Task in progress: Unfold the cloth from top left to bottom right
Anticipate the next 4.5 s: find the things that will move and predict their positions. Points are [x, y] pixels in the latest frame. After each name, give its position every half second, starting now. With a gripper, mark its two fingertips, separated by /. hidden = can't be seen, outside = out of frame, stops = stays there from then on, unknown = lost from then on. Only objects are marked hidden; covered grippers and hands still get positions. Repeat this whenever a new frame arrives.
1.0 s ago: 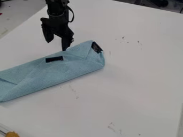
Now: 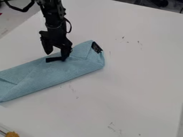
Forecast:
light blue cloth: [51, 72] [51, 72] [49, 73] [47, 76] [47, 75] [46, 75] [46, 74] [45, 73] [45, 84] [47, 97]
black robot gripper: [48, 54]/[63, 61] [48, 57]/[63, 63] [44, 59]/[60, 65] [37, 60]/[54, 68] [36, 63]/[53, 70] [38, 64]/[52, 70] [39, 66]/[51, 71] [39, 63]/[46, 67] [40, 78]/[46, 82] [40, 96]/[52, 99]

